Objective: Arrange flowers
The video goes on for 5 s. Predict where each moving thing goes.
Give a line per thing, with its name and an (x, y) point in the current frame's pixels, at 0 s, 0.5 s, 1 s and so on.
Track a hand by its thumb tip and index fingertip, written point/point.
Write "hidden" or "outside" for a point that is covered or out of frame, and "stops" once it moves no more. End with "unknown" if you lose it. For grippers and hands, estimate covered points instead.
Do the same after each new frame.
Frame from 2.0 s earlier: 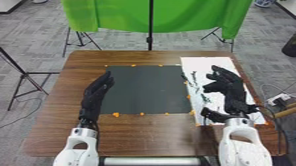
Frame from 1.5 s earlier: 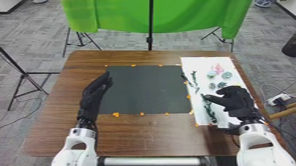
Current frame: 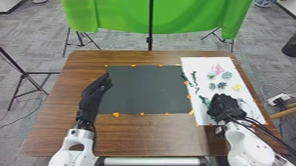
leafy green sprig: (209, 109) (190, 97) (147, 94) (128, 101) (126, 102) (125, 103) (123, 104) stops
left hand: (104, 87)/(108, 73) (94, 86)/(99, 73) (83, 86)/(89, 75) (87, 87)/(93, 77) (91, 87)/(97, 77) (92, 88)/(98, 78) (92, 88)/(98, 79) (93, 88)/(99, 79) (93, 88)/(99, 79) (94, 88)/(100, 79) (90, 89)/(96, 79)
right hand: (208, 113)/(211, 107) (186, 99)/(190, 94) (143, 94)/(147, 89) (126, 99)/(130, 94) (123, 100)/(130, 96) (120, 103)/(132, 98) (114, 108)/(126, 100) (110, 107)/(122, 98) (115, 100)/(126, 92) (119, 93)/(129, 85) (156, 81)/(165, 73)

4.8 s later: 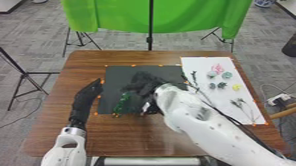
thin branching stem with bud clusters: (244, 109) (244, 109) (244, 109) (244, 107) (231, 101) (180, 97) (140, 95) (138, 99) (137, 102) stops
left hand: (94, 89)/(100, 79) (85, 89)/(90, 79) (88, 90)/(93, 80) (90, 90)/(95, 80) (91, 90)/(96, 81) (92, 90)/(98, 81) (94, 90)/(100, 81) (95, 91)/(101, 81) stops
right hand: (122, 89)/(132, 81) (208, 70)/(216, 61) (243, 100)/(255, 94) (242, 107)/(251, 103) (231, 98)/(237, 95) (181, 95)/(186, 91) (140, 93)/(144, 89) (136, 95)/(141, 92) (132, 98)/(139, 96) (133, 103)/(139, 105) (133, 109)/(139, 115)

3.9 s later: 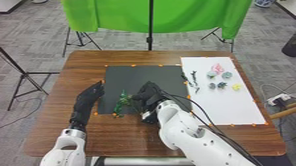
right hand: (132, 97)/(139, 94) (133, 102)/(139, 103) (133, 108)/(139, 113) (134, 111)/(140, 118) (135, 110)/(140, 118) (140, 109)/(147, 115) (137, 109)/(144, 114) (151, 103)/(159, 102) (182, 76)/(194, 70) (185, 82)/(196, 79) (187, 83)/(189, 79)

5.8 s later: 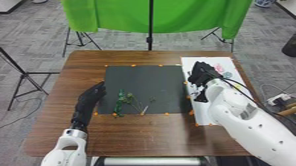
dark green forked sprig: (194, 83) (174, 97) (168, 101) (164, 101) (164, 101) (164, 101) (164, 101) (164, 101) (164, 101) (164, 101) hidden
left hand: (98, 91)/(104, 82) (99, 91)/(105, 81) (99, 90)/(105, 81) (100, 90)/(106, 81) (100, 90)/(106, 81) (100, 90)/(106, 81) (100, 91)/(106, 81) (100, 91)/(106, 81) (98, 90)/(104, 80) (85, 86)/(90, 75) (75, 89)/(79, 80)
right hand: (188, 80)/(192, 76) (170, 92)/(174, 87) (163, 99)/(166, 94) (159, 99)/(162, 94) (159, 99)/(162, 94) (159, 97)/(164, 93) (190, 72)/(195, 66) (208, 86)/(213, 80) (207, 86)/(212, 82) (203, 73)/(208, 70) (147, 79)/(149, 74)

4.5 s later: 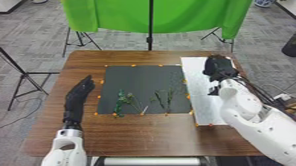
dark blue flower: hidden hidden (224, 88) (224, 88) (224, 88) (224, 88) (224, 88) (224, 88) (225, 88) (215, 80) hidden
left hand: (85, 86)/(90, 75) (75, 89)/(79, 80) (72, 91)/(74, 82) (77, 91)/(79, 81) (79, 90)/(82, 80) (80, 91)/(82, 81) (79, 91)/(81, 81) (77, 92)/(80, 82) (78, 93)/(81, 83) (78, 93)/(81, 83) (80, 92)/(83, 82)
right hand: (203, 73)/(208, 70) (147, 79)/(149, 74) (113, 86)/(113, 80) (110, 94)/(109, 88) (108, 97)/(107, 90) (108, 91)/(108, 82) (142, 85)/(145, 77) (197, 83)/(204, 77) (220, 87)/(227, 83) (212, 82)/(217, 77) (175, 75)/(177, 71)

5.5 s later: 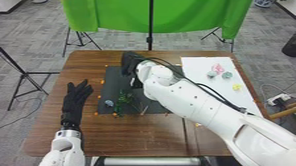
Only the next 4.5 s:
yellow flower: (236, 87) (236, 87) (236, 87) hidden (236, 87) (234, 87) (230, 86) (226, 84) (181, 84) (133, 90)
right hand: (123, 74)/(123, 69) (119, 82)/(121, 77) (118, 81)/(122, 73) (143, 62)/(146, 52) (218, 76)/(225, 69) (230, 87)/(241, 83) (227, 87)/(235, 83) (223, 84)/(228, 81) (179, 82)/(181, 78) (131, 89)/(131, 83)

